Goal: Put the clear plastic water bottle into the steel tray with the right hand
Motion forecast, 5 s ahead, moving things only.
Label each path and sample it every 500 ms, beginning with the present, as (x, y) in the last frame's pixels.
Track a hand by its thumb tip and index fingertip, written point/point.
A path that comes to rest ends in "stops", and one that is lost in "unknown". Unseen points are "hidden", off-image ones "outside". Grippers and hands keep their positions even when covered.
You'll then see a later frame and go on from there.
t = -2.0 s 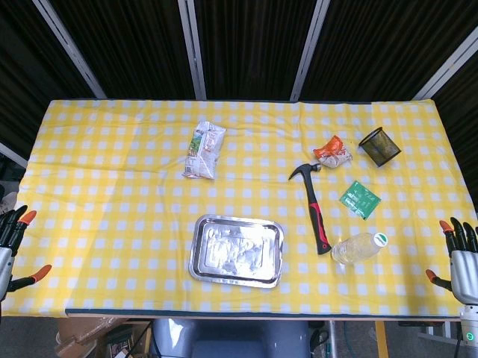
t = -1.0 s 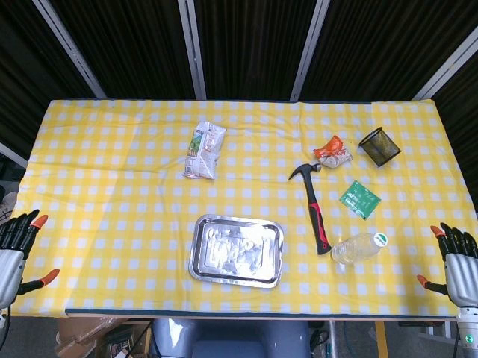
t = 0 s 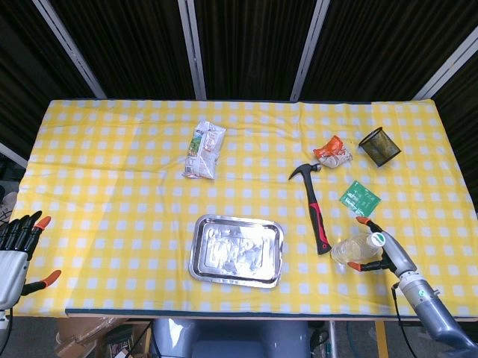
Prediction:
clear plastic water bottle: (356, 248) (356, 251) (356, 250) (339, 252) (308, 256) (317, 251) (327, 252) (327, 257) (338, 253) (317, 261) (343, 256)
right robot hand: (348, 263)/(356, 218) (341, 263)/(346, 238) (339, 260)/(342, 242) (321, 263)/(323, 242) (290, 270)/(292, 248) (298, 264)/(301, 241) (308, 266)/(310, 244) (308, 271)/(310, 250) (318, 269)/(319, 244) (299, 277)/(299, 254) (324, 267)/(326, 246)

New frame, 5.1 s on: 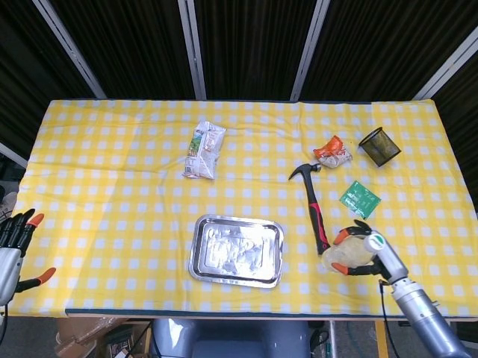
clear plastic water bottle: (351, 254) (392, 255) (294, 273) (346, 262) (371, 261) (323, 263) (256, 263) (258, 261) (255, 268) (255, 264) (259, 260)
left robot hand: (55, 268)/(43, 214) (64, 271)/(55, 217) (63, 270)/(54, 216) (68, 271)/(61, 218) stops
right robot hand: (332, 264)/(334, 244) (370, 266)/(373, 245) (278, 289)/(277, 266) (327, 273)/(329, 252) (351, 270)/(354, 250) (304, 276)/(306, 254) (240, 277)/(241, 256) (243, 271)/(246, 251) (240, 280)/(241, 260) (240, 276)/(242, 256) (245, 271)/(247, 251)

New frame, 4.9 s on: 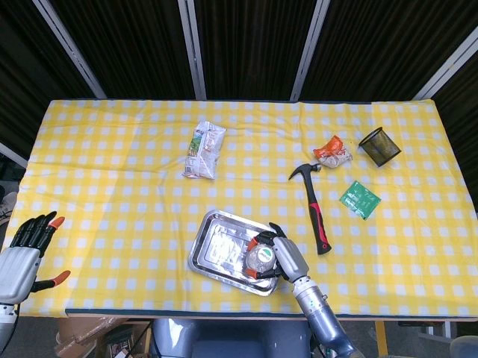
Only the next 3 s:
right robot hand: (246, 270)/(248, 250) (242, 277)/(244, 257) (243, 281)/(242, 231) (262, 287)/(259, 238) (314, 286)/(312, 236) (397, 276)/(401, 228) (393, 283)/(392, 236)

